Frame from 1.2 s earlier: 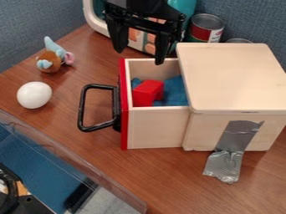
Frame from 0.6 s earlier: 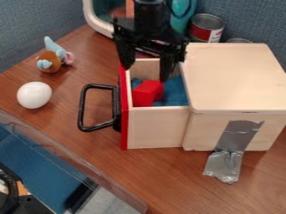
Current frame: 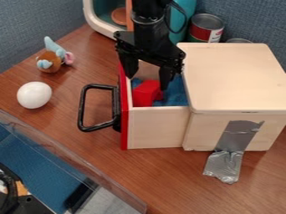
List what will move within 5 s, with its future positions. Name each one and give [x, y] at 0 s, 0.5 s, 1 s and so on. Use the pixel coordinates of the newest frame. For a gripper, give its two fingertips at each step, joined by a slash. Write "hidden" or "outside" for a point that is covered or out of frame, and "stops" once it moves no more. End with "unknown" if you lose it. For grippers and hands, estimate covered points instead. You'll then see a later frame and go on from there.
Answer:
red arch block: [147, 94] [147, 93] [141, 94] [137, 95] [138, 87] [139, 65] [105, 48] [83, 45] [76, 42] [85, 49] [98, 61]
wooden drawer with red front and black handle: [150, 105] [150, 105] [144, 105] [140, 106] stops
black robot gripper: [130, 78]/[163, 90] [133, 77]/[165, 89] [130, 83]/[162, 93] [128, 89]/[155, 96] [132, 83]/[154, 90] [134, 61]/[157, 68] [99, 42]/[123, 49] [75, 40]/[98, 46] [68, 38]/[89, 43] [77, 44]/[97, 48] [91, 57]/[110, 59]

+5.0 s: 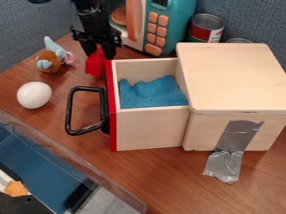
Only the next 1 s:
red arch block: [98, 61] [101, 65] [102, 68]
black robot gripper: [91, 57]/[110, 59] [91, 53]/[115, 57] [92, 51]/[118, 56]

